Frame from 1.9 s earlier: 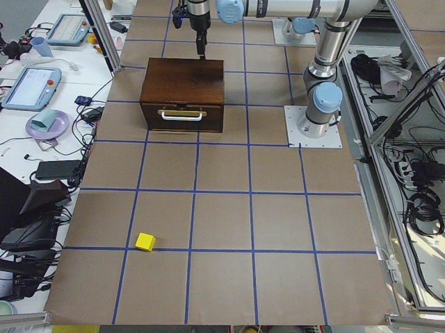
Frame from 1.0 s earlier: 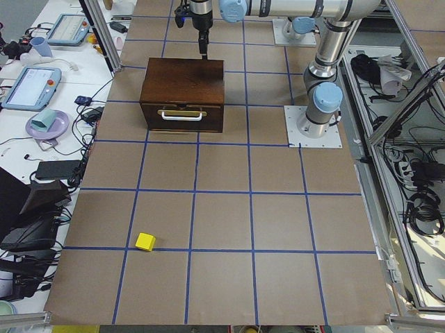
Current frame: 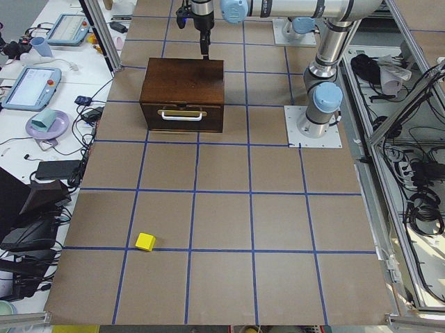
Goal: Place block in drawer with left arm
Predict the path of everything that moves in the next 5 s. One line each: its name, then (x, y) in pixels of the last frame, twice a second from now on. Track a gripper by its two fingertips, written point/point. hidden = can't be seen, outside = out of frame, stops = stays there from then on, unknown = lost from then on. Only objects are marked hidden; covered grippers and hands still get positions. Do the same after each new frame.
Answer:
robot's left gripper: (206, 60)/(208, 46) (206, 61)/(207, 47) (201, 67)/(201, 52) (191, 82)/(190, 65) (183, 107)/(181, 89) (179, 128)/(178, 108) (172, 135)/(175, 116) (172, 135)/(175, 116) (174, 139)/(177, 119) (178, 137)/(180, 117) (180, 136)/(182, 116)

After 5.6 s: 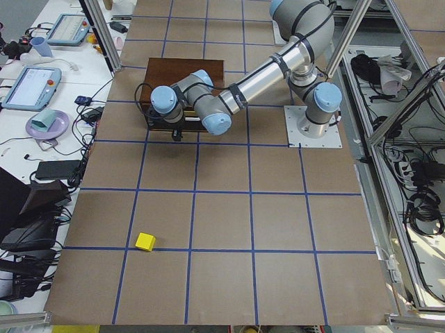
robot's left gripper: (181, 137)/(182, 117) (181, 138)/(182, 119) (180, 141)/(182, 122) (179, 143)/(181, 124) (178, 144)/(180, 125) (178, 146)/(180, 127) (176, 147)/(179, 128) stops

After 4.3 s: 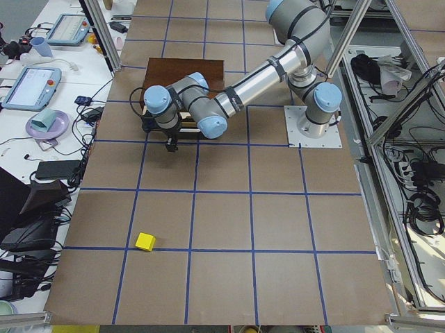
robot's left gripper: (176, 149)/(180, 130) (177, 149)/(181, 131) (177, 149)/(181, 130) (178, 149)/(182, 130) (177, 152)/(181, 133) (178, 156)/(182, 137) (177, 157)/(181, 138) (176, 159)/(181, 140) (174, 161)/(179, 142) (173, 162)/(179, 143) (171, 163)/(178, 145)

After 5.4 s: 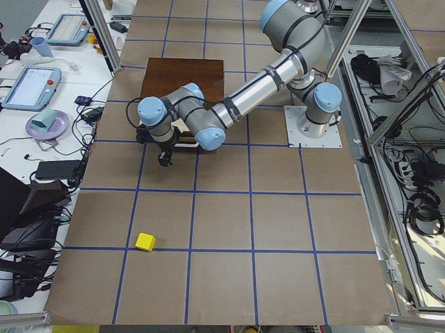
robot's left gripper: (170, 164)/(178, 145) (171, 162)/(178, 143) (170, 161)/(177, 142) (168, 178)/(173, 158) (165, 200)/(170, 179) (161, 219)/(166, 197) (148, 239)/(157, 217) (141, 248)/(150, 226) (141, 250)/(150, 229) (141, 252)/(151, 231) (143, 249)/(149, 237)

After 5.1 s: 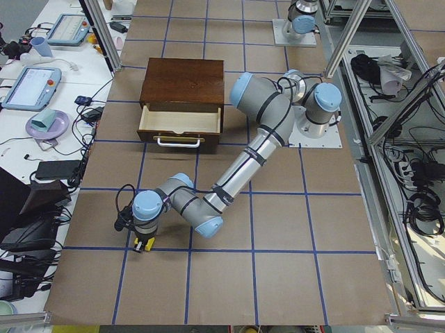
yellow block: (145, 242) (149, 220) (152, 196) (156, 151) (163, 138) (170, 127) (175, 118) (175, 120) (176, 122) stops
robot's left gripper: (142, 249)/(148, 237) (144, 235)/(149, 222) (150, 205)/(154, 192) (155, 158)/(158, 146) (162, 128)/(164, 117) (171, 124)/(172, 113) (175, 126)/(176, 116) (175, 128)/(176, 117) (176, 130)/(177, 119) (176, 129)/(178, 111) (176, 121)/(178, 103)

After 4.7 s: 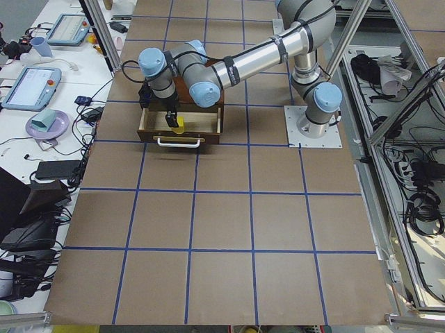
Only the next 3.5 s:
robot's left gripper: (177, 127)/(178, 108) (176, 113)/(177, 95) (177, 89)/(178, 72) (184, 68)/(185, 53) (195, 59)/(196, 45) (200, 59)/(201, 46) stops

